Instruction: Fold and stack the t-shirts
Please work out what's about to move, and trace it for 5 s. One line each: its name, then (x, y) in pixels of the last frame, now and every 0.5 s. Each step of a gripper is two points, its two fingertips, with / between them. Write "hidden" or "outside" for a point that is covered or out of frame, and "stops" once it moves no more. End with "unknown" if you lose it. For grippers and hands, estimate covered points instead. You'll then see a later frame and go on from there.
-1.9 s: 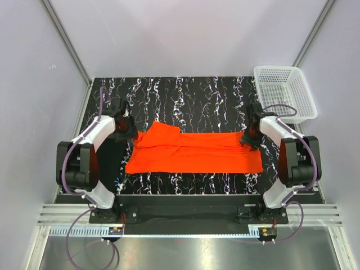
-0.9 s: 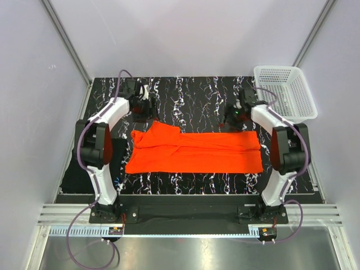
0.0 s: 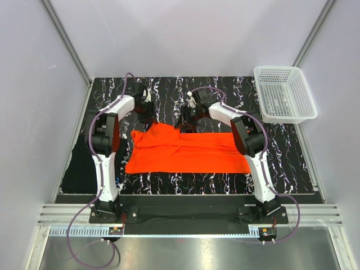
robot's left gripper: (152, 124)/(157, 123) (153, 124)/(153, 124) (149, 129)/(149, 129) (147, 145)/(147, 145) (147, 159)/(147, 159) (150, 172)/(150, 172) (151, 166)/(151, 166) (151, 152)/(151, 152) (146, 150)/(146, 150) (136, 147)/(146, 145) (148, 154)/(154, 152)
robot's right gripper: (175, 129)/(180, 130) (177, 130)/(177, 130) (175, 134)/(175, 134) (174, 143)/(174, 143) (174, 153)/(174, 153) (175, 155)/(175, 155) (176, 158)/(176, 158) (173, 152)/(173, 152) (176, 147)/(176, 147) (180, 146)/(184, 147) (171, 145)/(172, 145)

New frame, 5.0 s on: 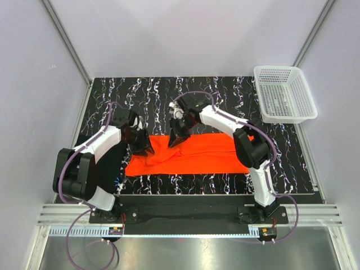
orange t-shirt: (194, 154) (194, 155) (194, 155) (194, 154) (192, 142) (192, 138) (192, 144) (185, 143) stops
robot's left gripper: (148, 155)/(154, 153) (146, 164)/(152, 162) (146, 147)/(157, 142) (147, 156)/(157, 148) (145, 124)/(156, 120) (151, 107)/(162, 104) (164, 100)/(173, 96) (164, 91)/(172, 86) (165, 77)/(172, 75) (166, 89)/(173, 86) (170, 88)/(174, 87)
robot's right gripper: (170, 146)/(171, 146) (181, 161)/(182, 161) (185, 146)/(189, 147) (206, 141)/(217, 142) (211, 142)/(225, 142) (210, 143)/(224, 141) (200, 161)/(216, 160) (178, 150)/(193, 153) (191, 148)/(203, 151) (194, 150)/(204, 154) (194, 151)/(204, 154)

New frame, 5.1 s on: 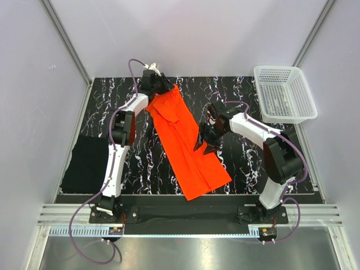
orange t-shirt: (185, 143) (185, 143) (185, 143) (185, 143) (187, 142) (189, 142) (190, 140) (191, 139) (186, 137) (182, 135) (182, 135)
robot's left gripper: (171, 87)/(173, 86) (170, 84)/(170, 84) (168, 86)/(169, 85) (150, 80)/(157, 76) (170, 109)/(179, 107) (171, 110)/(178, 107) (184, 104)/(191, 103) (170, 96)/(181, 95) (150, 138)/(162, 138) (148, 166)/(159, 164) (151, 184)/(160, 178)
robot's right gripper: (195, 150)/(203, 153) (204, 155)/(206, 156) (206, 161)/(209, 162) (205, 149)/(213, 151) (207, 150)/(215, 151) (202, 151)/(211, 153) (198, 155)/(206, 158) (197, 161)/(204, 165) (187, 164)/(194, 168) (177, 159)/(185, 164) (200, 178)/(208, 181)

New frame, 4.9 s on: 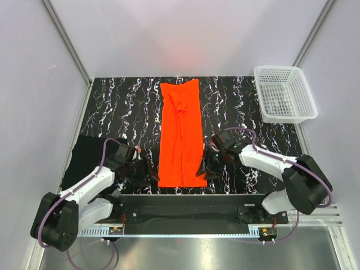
orange t-shirt: (182, 135) (182, 135) (182, 130) (182, 123) (182, 118) (182, 116) (182, 115) (181, 113) (181, 113) (184, 119) (186, 131)
robot's left gripper: (149, 184)/(159, 179) (156, 182)/(162, 177) (159, 184)/(160, 183) (165, 157)/(165, 157) (164, 126)/(164, 126) (161, 120)/(161, 120) (163, 118)/(164, 117) (153, 107)/(157, 105) (172, 132)/(176, 130) (171, 145)/(175, 144) (173, 153)/(178, 151)
robot's right gripper: (197, 175)/(204, 178) (204, 181)/(211, 183) (202, 182)/(205, 184) (201, 155)/(201, 155) (202, 128)/(202, 128) (201, 119)/(201, 119) (197, 115)/(198, 116) (209, 105)/(212, 108) (197, 129)/(199, 130) (197, 144)/(198, 145) (201, 150)/(204, 152)

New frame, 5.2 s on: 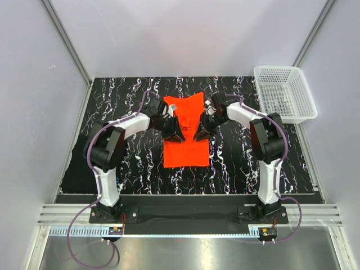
orange t-shirt: (186, 132) (185, 130) (185, 129) (184, 129) (184, 129) (183, 129) (183, 129) (183, 129) (183, 132) (184, 137) (187, 142)
robot's left gripper: (181, 141)/(185, 140) (172, 135)/(176, 133) (179, 117)/(181, 116) (188, 126)/(189, 126) (180, 120)/(183, 118) (158, 140)/(165, 134) (159, 165)/(164, 155) (161, 168)/(164, 159) (163, 163)/(163, 162) (161, 170)/(161, 170) (160, 176)/(160, 176)
robot's right gripper: (194, 139)/(197, 140) (199, 134)/(201, 135) (198, 126)/(200, 128) (201, 128)/(203, 130) (204, 131)/(206, 133) (208, 147)/(214, 153) (203, 159)/(208, 167) (204, 156)/(207, 163) (204, 158)/(206, 161) (204, 167)/(204, 167) (205, 181)/(205, 181)

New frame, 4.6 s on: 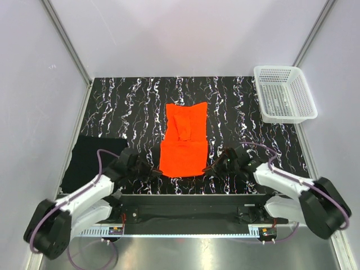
orange t-shirt: (184, 141) (187, 142) (189, 135) (190, 128) (189, 123) (189, 120) (189, 126) (189, 134) (190, 144) (190, 150) (191, 147)
robot's left gripper: (161, 172)/(161, 172) (160, 174)/(160, 174) (171, 120)/(171, 120) (170, 112)/(170, 112) (168, 107)/(168, 107) (169, 103)/(169, 103) (165, 129)/(165, 129) (160, 154)/(160, 154) (162, 159)/(162, 159) (170, 125)/(170, 125) (173, 120)/(174, 120)
robot's right gripper: (204, 171)/(204, 171) (207, 180)/(207, 180) (211, 139)/(211, 139) (214, 122)/(214, 122) (209, 112)/(209, 112) (209, 109)/(209, 109) (211, 131)/(211, 131) (209, 163)/(209, 163) (213, 173)/(213, 173) (216, 139)/(216, 139) (217, 129)/(217, 130)

